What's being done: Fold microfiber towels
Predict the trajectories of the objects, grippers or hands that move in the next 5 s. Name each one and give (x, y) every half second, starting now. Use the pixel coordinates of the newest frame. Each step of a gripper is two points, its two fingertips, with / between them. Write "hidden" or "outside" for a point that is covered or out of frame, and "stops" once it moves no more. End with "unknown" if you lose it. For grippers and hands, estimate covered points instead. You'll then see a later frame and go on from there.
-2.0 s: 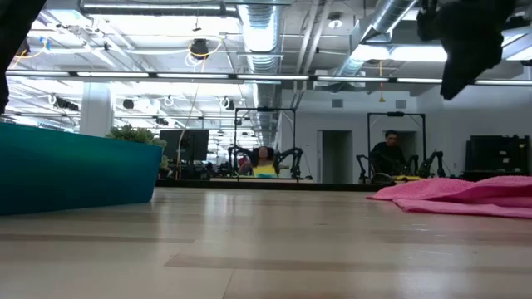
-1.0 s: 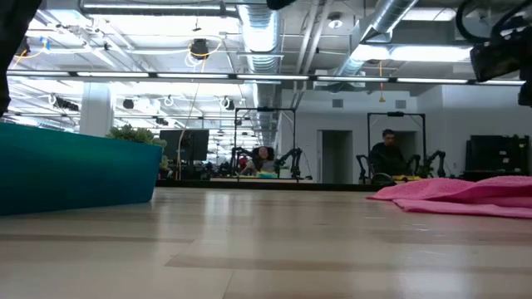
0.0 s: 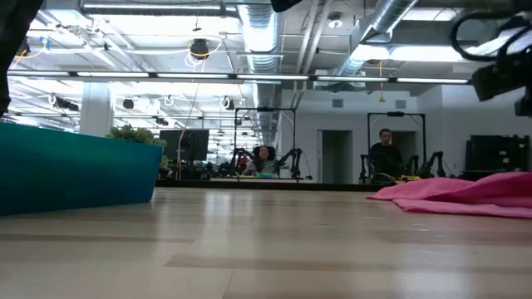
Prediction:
pink microfiber towel: (487, 194) (490, 176) (489, 170) (489, 169) (488, 168) (486, 165) (482, 162) (474, 159) (435, 156) (354, 151) (322, 167)
robot's left gripper: outside outside (325, 21)/outside (342, 57)/(344, 38) (352, 104)/(358, 88) (377, 154)/(386, 154) (390, 170)/(401, 180) (375, 184)/(376, 186) (319, 152)/(319, 152) (280, 93)/(280, 93) (275, 98)/(275, 98)
robot's right gripper: outside (526, 113)/(526, 114) (507, 103)/(507, 104) (505, 103)/(505, 104) (500, 101)/(500, 103) (494, 97)/(494, 99) (485, 87)/(486, 89) (485, 87)/(486, 89) (451, 95)/(452, 97) (395, 93)/(396, 95) (389, 102)/(391, 109)

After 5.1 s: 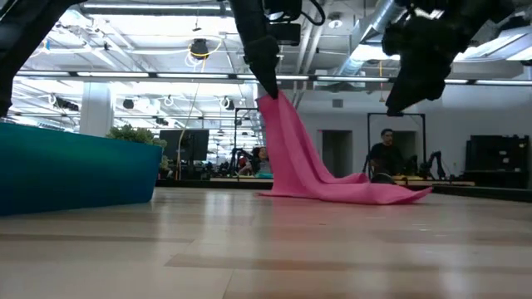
pink microfiber towel: (316, 170) (315, 170) (315, 170) (314, 170) (314, 169) (315, 167) (317, 167) (323, 161) (332, 137) (307, 125) (292, 142)
robot's left gripper: (276, 98)/(276, 98) (275, 98)/(275, 98) (276, 98)/(276, 98) (276, 98)/(276, 98) (276, 98)/(276, 98) (277, 98)/(277, 98) (277, 98)/(277, 98) (277, 97)/(277, 97) (270, 85)/(270, 85) (254, 83)/(254, 83) (246, 103)/(246, 103)
robot's right gripper: (388, 106)/(390, 114) (364, 149)/(360, 149) (363, 188)/(358, 183) (356, 173)/(353, 168) (358, 199)/(354, 193) (358, 188)/(355, 183) (364, 192)/(362, 189) (347, 138)/(347, 138) (365, 63)/(365, 63) (350, 56)/(350, 56) (349, 104)/(349, 104)

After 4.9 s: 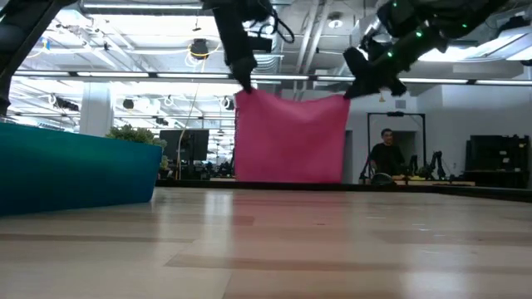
pink microfiber towel: (291, 138) (299, 158) (308, 172) (310, 173) (310, 174) (318, 174) (313, 175) (311, 174) (313, 172) (311, 174) (310, 176)
robot's left gripper: (250, 92)/(250, 92) (230, 141)/(230, 141) (235, 158)/(235, 158) (239, 159)/(239, 159) (250, 156)/(250, 156) (252, 157)/(252, 157) (237, 161)/(237, 161) (237, 158)/(237, 158) (245, 150)/(245, 150) (252, 151)/(252, 151) (251, 154)/(251, 154)
robot's right gripper: (345, 98)/(345, 98) (375, 129)/(375, 130) (385, 149)/(386, 149) (368, 156)/(369, 156) (370, 148)/(370, 149) (382, 148)/(383, 148) (377, 152)/(378, 152) (379, 150)/(380, 150) (380, 150)/(381, 150) (378, 148)/(378, 148) (379, 155)/(380, 155)

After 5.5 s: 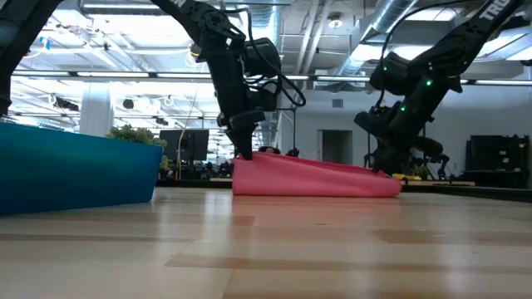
pink microfiber towel: (309, 179) (309, 178) (306, 181) (307, 180) (310, 183) (312, 185) (314, 189) stops
robot's left gripper: (249, 160)/(249, 160) (249, 159)/(249, 159) (248, 159)/(248, 159) (253, 157)/(253, 157) (256, 167)/(256, 167) (255, 172)/(256, 172) (250, 167)/(256, 171) (260, 135)/(268, 134) (275, 125)/(283, 119) (286, 119)/(294, 112) (298, 107)/(307, 101)
robot's right gripper: (375, 171)/(376, 172) (365, 161)/(366, 161) (354, 171)/(355, 172) (361, 172)/(362, 172) (366, 176)/(366, 176) (363, 175)/(366, 176) (363, 175)/(373, 176) (348, 141)/(362, 146) (369, 149)/(382, 152) (365, 130)/(379, 136) (372, 169)/(389, 173)

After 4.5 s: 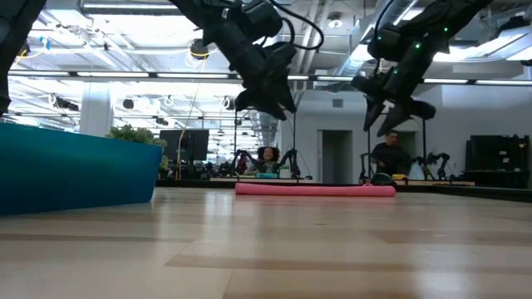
pink microfiber towel: (314, 189) (314, 189) (317, 190) (317, 190) (312, 186) (306, 185) (301, 185) (296, 185) stops
robot's left gripper: (286, 119)/(294, 112) (298, 107)/(307, 101) (291, 122)/(300, 117) (274, 155)/(284, 150) (275, 154)/(284, 149) (274, 154)/(283, 150) (272, 156)/(280, 152) (272, 156)/(280, 152) (266, 159)/(275, 155) (263, 161)/(273, 157) (243, 173)/(254, 169)
robot's right gripper: (365, 130)/(379, 136) (372, 169)/(389, 173) (375, 193)/(390, 195) (380, 193)/(384, 194) (355, 168)/(356, 168) (324, 170)/(325, 170) (306, 170)/(311, 172) (295, 150)/(310, 158) (310, 159)/(324, 163) (306, 171)/(318, 175) (300, 169)/(312, 174)

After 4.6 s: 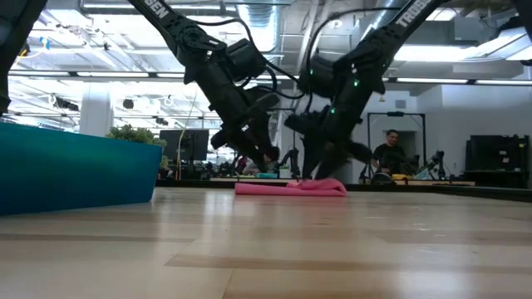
pink microfiber towel: (293, 189) (293, 188) (293, 188) (293, 188) (293, 188) (293, 188) (293, 189) (293, 188) (293, 183) (293, 177) (292, 176)
robot's left gripper: (263, 162)/(272, 157) (235, 176)/(246, 173) (232, 190)/(247, 184) (241, 198)/(253, 192) (249, 192)/(249, 192) (249, 192)/(250, 191) (252, 191)/(253, 190) (254, 191)/(254, 190) (262, 173)/(262, 173) (283, 148)/(284, 148) (281, 152)/(281, 152)
robot's right gripper: (305, 178)/(317, 183) (300, 155)/(312, 161) (313, 140)/(324, 145) (319, 144)/(329, 148) (322, 158)/(329, 161) (309, 180)/(314, 183) (307, 189)/(313, 192) (302, 161)/(308, 164) (326, 165)/(331, 168) (329, 173)/(335, 175) (317, 186)/(323, 189)

